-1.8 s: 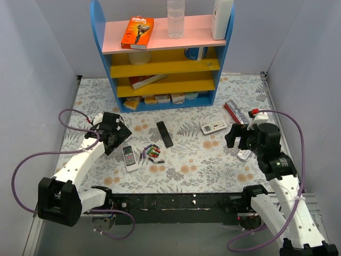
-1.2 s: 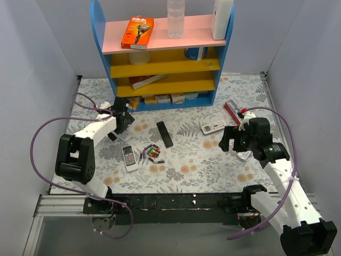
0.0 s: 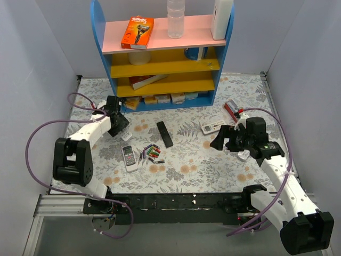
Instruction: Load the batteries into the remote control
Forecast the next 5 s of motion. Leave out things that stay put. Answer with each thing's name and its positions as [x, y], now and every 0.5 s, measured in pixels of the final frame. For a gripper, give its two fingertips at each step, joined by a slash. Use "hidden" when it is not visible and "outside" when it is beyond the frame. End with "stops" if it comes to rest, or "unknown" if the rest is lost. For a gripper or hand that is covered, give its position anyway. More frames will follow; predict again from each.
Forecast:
white remote control: [123, 132] [144, 119] [167, 121] [178, 125] [184, 127] [184, 126] [183, 126] [182, 126] [182, 125] hidden [175, 133]
robot's left gripper: [117, 133]/[124, 127] [141, 120]/[148, 115] [167, 119]/[172, 117] [183, 123]/[186, 123] [187, 124]/[190, 124] [186, 124]/[189, 124] [185, 124]/[188, 123] [177, 124]/[185, 125] [171, 120]/[185, 121] [175, 125]/[187, 124] [178, 127]/[181, 127]
robot's right gripper: [211, 144]/[225, 145] [201, 141]/[211, 141] [190, 144]/[196, 141] [184, 139]/[186, 136] [180, 139]/[181, 136] [181, 138]/[179, 134] [177, 139]/[176, 136] [175, 140]/[175, 138] [176, 140]/[181, 137] [176, 145]/[181, 142] [175, 146]/[182, 142]

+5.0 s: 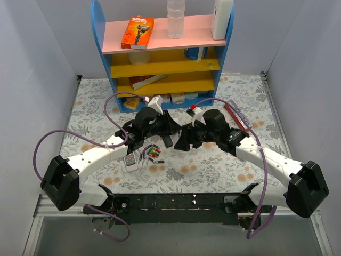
white remote control: [175, 133] [168, 134] [172, 135] [173, 133] [174, 132] [174, 132] [174, 133] [174, 134] [175, 136] [176, 138] [176, 138]
robot's left gripper: [177, 127]/[180, 126] [170, 128]/[173, 127] [175, 130]/[177, 130] [177, 127]/[179, 126] [178, 126]/[180, 126] [173, 123]/[180, 121] [175, 125]/[178, 124] [177, 126]/[180, 126] [174, 126]/[177, 126] [177, 127]/[180, 126] [179, 126]/[182, 125]
robot's right gripper: [174, 146]/[183, 142] [181, 139]/[192, 128] [182, 146]/[189, 131] [171, 148]/[182, 138] [173, 141]/[179, 138] [172, 144]/[180, 140] [172, 144]/[180, 140] [172, 146]/[180, 142] [174, 146]/[184, 135] [180, 144]/[187, 129] [180, 147]/[185, 132]

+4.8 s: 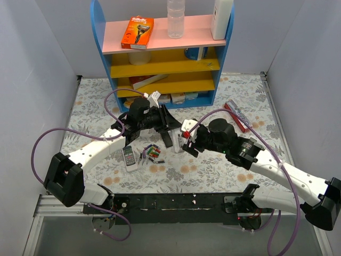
white remote control: [176, 138] [176, 138] [177, 139] [179, 141] [181, 143] [180, 142] stops
robot's left gripper: [179, 126]/[181, 125] [179, 127]/[182, 125] [180, 127]/[183, 125] [180, 125]/[183, 123] [182, 135]/[185, 133] [177, 133]/[180, 132] [181, 132]/[184, 131] [182, 133]/[184, 131] [182, 133]/[184, 131] [182, 133]/[185, 131] [183, 130]/[185, 128]
robot's right gripper: [181, 146]/[186, 131] [180, 148]/[185, 133] [180, 148]/[184, 134] [182, 144]/[184, 137] [183, 133]/[185, 128] [182, 145]/[186, 134] [180, 153]/[183, 141] [179, 152]/[181, 140] [179, 153]/[181, 141] [179, 152]/[181, 140] [181, 148]/[183, 138]

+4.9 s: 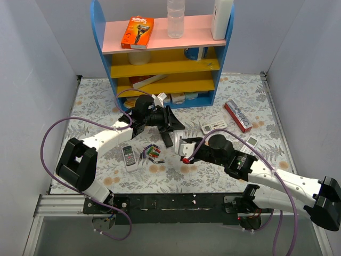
white remote control: [179, 140] [179, 142] [174, 145] [176, 140] [172, 131] [156, 137] [142, 150] [139, 156] [140, 156] [145, 157] [148, 158]
robot's left gripper: [182, 130]/[185, 128] [181, 131]/[184, 130] [176, 135]/[179, 135] [176, 132]/[180, 131] [175, 121]/[178, 121] [153, 123]/[157, 123] [136, 137]/[139, 137] [135, 143]/[138, 143] [135, 144]/[138, 143] [142, 144]/[145, 144] [146, 145]/[149, 145]
robot's right gripper: [180, 149]/[182, 139] [182, 148]/[183, 139] [183, 144]/[185, 136] [186, 148]/[188, 140] [190, 151]/[196, 141] [182, 152]/[194, 141] [167, 157]/[175, 147] [159, 160]/[162, 153] [162, 163]/[163, 159] [179, 167]/[179, 166] [184, 173]/[187, 169]

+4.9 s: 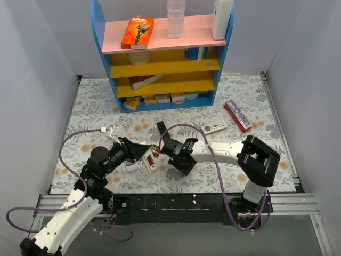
white remote control: [148, 158] [149, 159] [150, 158] [154, 153] [159, 148] [161, 145] stops
robot's left gripper: [146, 145]/[149, 145] [147, 145]/[149, 146] [149, 145]/[151, 145] [152, 141]/[154, 141] [157, 136]/[159, 136] [159, 132]/[161, 131] stops
robot's right gripper: [186, 173]/[188, 170] [180, 170]/[182, 166] [182, 169]/[183, 168] [182, 159]/[182, 159] [172, 138]/[172, 138] [163, 139]/[163, 139] [163, 140]/[163, 140] [162, 141]/[162, 141] [162, 141]/[163, 140] [161, 143]/[163, 141] [162, 147]/[167, 143]

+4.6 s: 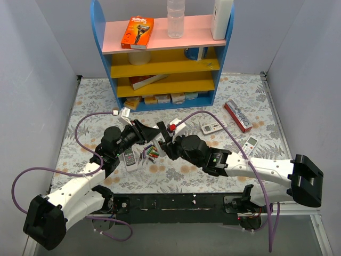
white remote control: [159, 142] [160, 145] [161, 147] [163, 148] [164, 149] [164, 149] [164, 149] [165, 150] [164, 150] [163, 150] [161, 149]
robot's left gripper: [158, 130]/[160, 130] [159, 131]/[161, 131] [160, 134]/[162, 133] [163, 135]/[165, 135] [165, 136]/[167, 136] [166, 136]/[168, 136] [166, 136]/[168, 136] [167, 136]/[169, 136] [165, 138]/[167, 137] [163, 137]/[166, 136] [161, 136]/[163, 135]
robot's right gripper: [161, 145]/[164, 143] [163, 148]/[169, 143] [166, 148]/[173, 140] [169, 152]/[172, 143] [166, 149]/[167, 144] [166, 149]/[167, 145] [165, 149]/[165, 146] [164, 148]/[164, 148] [164, 150]/[164, 149] [164, 151]/[164, 147] [164, 153]/[164, 153]

